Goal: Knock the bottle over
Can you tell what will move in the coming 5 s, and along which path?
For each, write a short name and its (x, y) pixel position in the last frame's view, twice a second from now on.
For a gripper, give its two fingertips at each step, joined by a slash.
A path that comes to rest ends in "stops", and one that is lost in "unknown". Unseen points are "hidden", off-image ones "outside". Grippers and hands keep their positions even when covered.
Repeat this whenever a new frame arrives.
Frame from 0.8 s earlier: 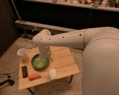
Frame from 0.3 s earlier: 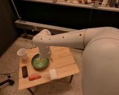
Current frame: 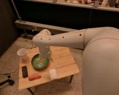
robot's right gripper: (41, 63)/(53, 61) (41, 63)/(53, 61) (41, 63)/(53, 61) (41, 63)/(53, 61) (41, 63)/(53, 61) (41, 63)/(53, 62) (39, 63)/(50, 62) (41, 62)/(46, 61) (43, 59)/(44, 59) (43, 58)/(44, 57) (43, 58)/(44, 58)

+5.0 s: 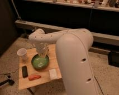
robot's right gripper: (43, 58)/(44, 58) (44, 57)/(45, 57) (44, 56)/(45, 56) (44, 55)/(45, 55) (44, 55)/(45, 55) (44, 53)/(45, 53) (49, 38)/(49, 38) (46, 18)/(52, 16) (43, 14)/(52, 12) stops

